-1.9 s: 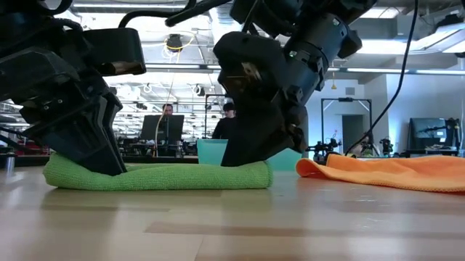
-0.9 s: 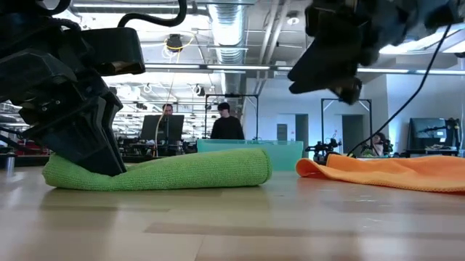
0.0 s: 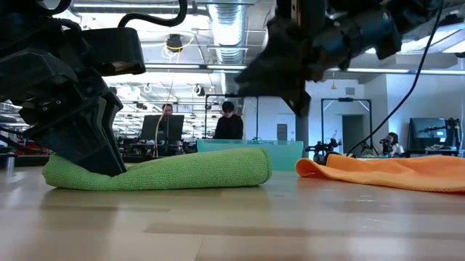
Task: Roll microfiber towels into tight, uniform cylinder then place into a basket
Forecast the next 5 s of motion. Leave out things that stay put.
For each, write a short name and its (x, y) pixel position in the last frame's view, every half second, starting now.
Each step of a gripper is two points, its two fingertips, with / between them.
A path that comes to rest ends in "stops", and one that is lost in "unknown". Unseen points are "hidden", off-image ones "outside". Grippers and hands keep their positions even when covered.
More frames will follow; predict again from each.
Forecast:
robot's right gripper: (234, 80)/(237, 93) (218, 53)/(222, 70) (222, 141)/(233, 151) (233, 177)/(243, 186) (239, 185)/(247, 192) (252, 134)/(259, 148) (257, 125)/(263, 147) (231, 118)/(238, 144) (246, 161)/(249, 173) (237, 190)/(242, 197) (245, 198)/(246, 199)

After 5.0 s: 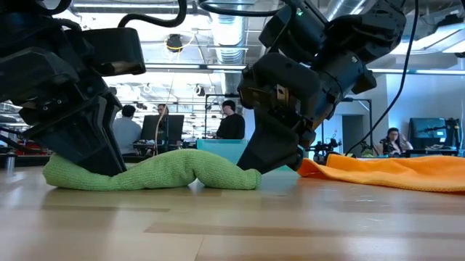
green microfiber towel: (153, 171) (147, 168) (145, 168) (145, 168) (143, 169) (144, 170) (142, 170) (141, 169) (140, 168) (137, 168) (136, 169)
robot's left gripper: (111, 193)/(107, 198) (100, 143)/(86, 146) (103, 109)/(98, 101) (123, 130)/(119, 115) (105, 172)/(102, 159) (101, 184)/(96, 175) (104, 181)/(99, 172) (111, 152)/(100, 134) (106, 165)/(96, 149) (81, 159)/(61, 131) (78, 173)/(59, 149)

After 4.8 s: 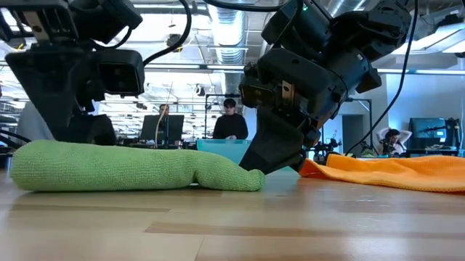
green microfiber towel: (135, 168) (138, 169) (154, 169) (177, 159) (204, 126) (225, 113) (239, 125) (247, 149) (249, 153) (253, 156) (256, 157)
robot's left gripper: (79, 157)/(60, 128) (80, 189)/(61, 167) (87, 178)/(86, 176) (124, 156)/(124, 156) (165, 121)/(165, 121) (202, 99)/(202, 99) (214, 127)/(214, 127) (217, 143)/(217, 143) (216, 144)/(215, 144) (222, 134)/(221, 134) (225, 114)/(224, 114)
robot's right gripper: (245, 199)/(246, 199) (244, 198)/(245, 199) (247, 184)/(247, 184) (246, 167)/(246, 168) (251, 126)/(251, 126) (259, 109)/(259, 109) (271, 119)/(271, 119) (280, 143)/(280, 143) (286, 148)/(286, 148) (288, 149)/(288, 149) (288, 147)/(292, 147)

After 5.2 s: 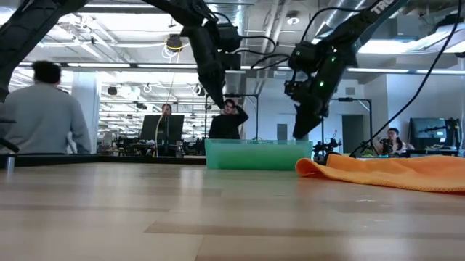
orange microfiber towel: (392, 173) (392, 173) (392, 173) (392, 173) (392, 173) (391, 173) (391, 173) (384, 172) (366, 169) (362, 170) (360, 170)
robot's left gripper: (223, 109)/(223, 108) (224, 92)/(223, 89) (262, 111)/(260, 110) (273, 127)/(271, 129) (247, 150)/(243, 154) (236, 156)/(233, 160) (234, 157)/(230, 162) (245, 150)/(243, 154) (269, 131)/(269, 133) (262, 121)/(264, 125) (258, 127)/(259, 131)
robot's right gripper: (291, 136)/(296, 137) (317, 104)/(320, 109) (333, 104)/(338, 108) (328, 85)/(330, 91) (315, 134)/(318, 133) (298, 158)/(302, 156) (303, 176)/(307, 173) (299, 172)/(300, 171) (273, 134)/(274, 134) (285, 138)/(285, 138) (287, 139)/(287, 139)

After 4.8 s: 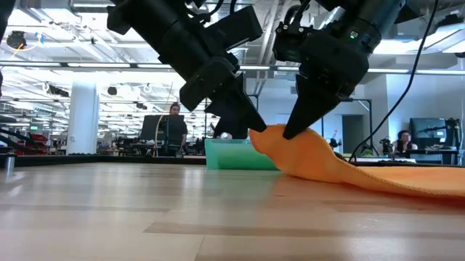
orange microfiber towel: (360, 171) (360, 169) (358, 165) (356, 162) (357, 169) (353, 175) (346, 178) (335, 182) (320, 187) (286, 191) (286, 189)
robot's left gripper: (265, 123)/(266, 127) (258, 127)/(259, 132) (260, 134)/(259, 138) (259, 130)/(258, 135) (254, 134)/(254, 135) (234, 127)/(234, 127) (203, 117)/(203, 117) (193, 122)/(193, 122) (147, 148)/(147, 148) (75, 150)/(75, 150) (143, 144)/(143, 144)
robot's right gripper: (285, 138)/(285, 138) (283, 135)/(283, 136) (286, 135)/(286, 136) (279, 130)/(279, 131) (280, 132)/(280, 134) (298, 164)/(299, 165) (380, 189)/(376, 190) (412, 180)/(402, 182) (352, 149)/(353, 146) (366, 162)/(369, 159) (367, 141)/(366, 138)

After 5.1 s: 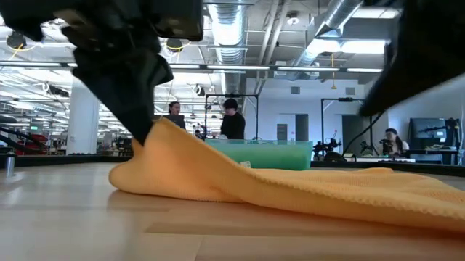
orange microfiber towel: (287, 188) (287, 188) (287, 188) (286, 188) (286, 188) (286, 188) (285, 188) (284, 188) (292, 169) (303, 140) (314, 112)
robot's left gripper: (154, 143)/(154, 143) (158, 143)/(158, 143) (157, 143)/(157, 143) (153, 145)/(153, 145) (153, 145)/(153, 145) (153, 145)/(153, 145) (149, 146)/(149, 146) (148, 146)/(148, 146) (151, 144)/(151, 144) (148, 134)/(148, 134) (136, 91)/(136, 91)
robot's right gripper: (363, 119)/(361, 117) (369, 25)/(362, 27) (321, 55)/(322, 59) (291, 125)/(291, 129) (330, 101)/(316, 112) outside/(451, 52) outside outside outside outside outside

